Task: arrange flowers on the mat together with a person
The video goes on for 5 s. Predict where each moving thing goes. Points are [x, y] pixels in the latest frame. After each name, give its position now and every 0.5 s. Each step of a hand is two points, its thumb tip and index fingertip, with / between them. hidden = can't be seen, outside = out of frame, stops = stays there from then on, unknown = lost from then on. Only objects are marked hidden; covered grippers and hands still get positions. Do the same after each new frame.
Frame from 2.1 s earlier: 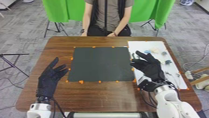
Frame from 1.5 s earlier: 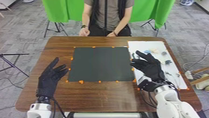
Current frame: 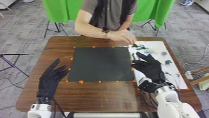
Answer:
bright green leafy sprig: [139, 47] [92, 58] [83, 70] stops
branching sprig with buds: [170, 79] [170, 79] [170, 79] [170, 79] hidden hidden hidden [170, 79] [171, 78] [162, 75] [138, 67]
left robot hand: [69, 71]/[59, 59] [69, 70]/[59, 59] [69, 70]/[59, 59] [69, 71]/[59, 59] [69, 71]/[59, 59] [69, 71]/[59, 59] [68, 71]/[58, 59] [67, 70]/[57, 59] [67, 70]/[57, 59] [66, 70]/[56, 58] [64, 69]/[54, 57]
right robot hand: [131, 65]/[136, 53] [131, 64]/[136, 52] [131, 64]/[136, 52] [134, 66]/[139, 53] [143, 70]/[147, 56] [152, 75]/[155, 59] [165, 80]/[166, 69] [178, 86]/[176, 78] [176, 83]/[174, 79] [165, 78]/[164, 75] [142, 70]/[142, 66]
human hand on the left: [132, 43]/[136, 43] [98, 45]/[95, 54] [92, 58]/[88, 66] [90, 56]/[86, 62] [86, 46]/[82, 50] [82, 35]/[78, 37] stops

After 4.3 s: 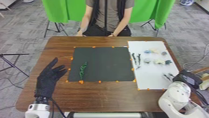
branching sprig with buds: [172, 78] [148, 70] [124, 62] [104, 59] [100, 73] [99, 73] stops
left robot hand: [67, 70]/[57, 58] [65, 69]/[55, 57] [63, 69]/[52, 56] [62, 68]/[51, 56] [62, 67]/[51, 55] [63, 67]/[53, 55] [64, 66]/[53, 54] [62, 67]/[51, 55] [61, 69]/[50, 57] [60, 69]/[49, 57] [63, 69]/[53, 57]
right robot hand: [175, 82]/[173, 79] [151, 73]/[151, 70] [128, 65]/[129, 60] [108, 60]/[109, 55] [102, 71]/[101, 67] [100, 72]/[98, 67] [98, 71]/[94, 65] [104, 59]/[99, 51] [132, 53]/[135, 42] [142, 63]/[151, 51] [140, 67]/[148, 56]
human hand on the left: [83, 35]/[80, 37] [83, 35]/[80, 37] [83, 35]/[80, 37] [83, 35]/[80, 37] [83, 35]/[80, 37] [83, 35]/[80, 37] [83, 35]/[80, 37] [83, 35]/[80, 37] [83, 35]/[80, 37] [88, 34]/[86, 35] [109, 36]/[112, 34]

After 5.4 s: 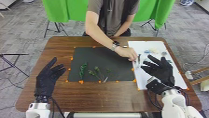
dark green forked sprig: [136, 61] [124, 68] [117, 72] stops
pale blue flower: [147, 61] [147, 61] [147, 61] [147, 61] [147, 61] hidden hidden hidden hidden hidden [78, 63]
left robot hand: [66, 69]/[56, 58] [66, 70]/[57, 58] [67, 70]/[57, 58] [67, 69]/[58, 58] [67, 69]/[57, 57] [66, 68]/[56, 56] [66, 67]/[56, 55] [66, 66]/[56, 55] [63, 65]/[52, 53] [66, 57]/[55, 44] [68, 52]/[57, 38]
right robot hand: [141, 67]/[148, 56] [141, 67]/[148, 56] [142, 68]/[149, 56] [146, 73]/[148, 61] [148, 77]/[146, 67] [147, 70]/[144, 64] [146, 64]/[142, 60] [145, 63]/[142, 61] [139, 60]/[136, 57] [104, 62]/[101, 58] [80, 66]/[77, 61]
human hand on the left: [132, 60]/[136, 59] [121, 67]/[124, 66] [104, 52]/[106, 53] [88, 29]/[85, 31] [85, 35]/[81, 37] stops

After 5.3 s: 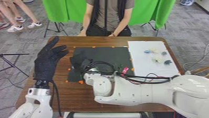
pale blue flower: [74, 68] [73, 72] stops
white flower: [157, 60] [157, 60] [157, 60] [157, 60] [157, 60] [157, 59] [156, 59] [114, 42] [86, 58] stops
left robot hand: [69, 51]/[58, 37] [70, 51]/[58, 37] [67, 57]/[57, 43] [65, 62]/[55, 50] [65, 66]/[55, 54] [65, 67]/[55, 55] [65, 69]/[56, 57] [66, 69]/[56, 58] [67, 69]/[56, 58] stops
right robot hand: [76, 69]/[72, 65] [75, 72]/[70, 67] [88, 65]/[85, 56] [102, 58]/[99, 44] [112, 57]/[111, 42] [119, 60]/[121, 47] [127, 64]/[131, 51] [129, 65]/[134, 52] [129, 65]/[134, 52] [128, 67]/[133, 53] [149, 70]/[152, 55]
human hand on the left: [86, 35]/[82, 37] [86, 35]/[82, 37] [86, 35]/[82, 37] [86, 35]/[82, 37] [99, 40]/[97, 41] [120, 47]/[121, 48] [142, 54]/[146, 54] [111, 40]/[111, 44] [85, 55]/[82, 59] [74, 27]/[71, 30] [86, 35]/[82, 37]

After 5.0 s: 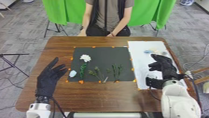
left robot hand: [68, 69]/[57, 58] [66, 68]/[55, 57] [65, 68]/[55, 56] [65, 67]/[55, 55] [65, 67]/[54, 55] [63, 67]/[52, 55] [62, 66]/[50, 54] [62, 65]/[51, 53] stops
right robot hand: [149, 70]/[152, 55] [160, 73]/[165, 56] [165, 71]/[169, 57] [166, 67]/[166, 59] [165, 64]/[163, 60] [150, 62]/[148, 58] [106, 62]/[104, 58] [93, 68]/[90, 64] [93, 70]/[90, 66] [93, 70]/[89, 65] [93, 70]/[88, 63]

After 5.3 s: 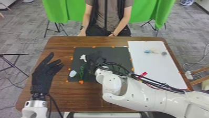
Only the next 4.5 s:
small sky-blue flower: [148, 52] [148, 52] [148, 52] hidden hidden hidden [104, 69] stops
left robot hand: [63, 65]/[53, 53] [64, 65]/[53, 53] [61, 67]/[51, 55] [58, 68]/[46, 55] [60, 68]/[47, 54] [62, 68]/[50, 54] [62, 67]/[49, 54] [62, 67]/[50, 54] [63, 66]/[51, 53] [63, 65]/[51, 51]
right robot hand: [92, 69]/[87, 62] [92, 69]/[87, 60] [88, 56]/[80, 49] [115, 57]/[116, 44] [130, 63]/[136, 48] [130, 67]/[136, 52] [130, 68]/[135, 53] [134, 67]/[139, 53] [146, 66]/[148, 53] [157, 65]/[156, 52]
human hand on the left: [86, 35]/[82, 37] [86, 35]/[82, 37] [86, 35]/[82, 37] [104, 34]/[104, 36] [131, 43]/[134, 44] [138, 56]/[141, 55] [112, 63]/[114, 64] [96, 50]/[95, 52] [90, 35]/[87, 37] [90, 35]/[86, 37]

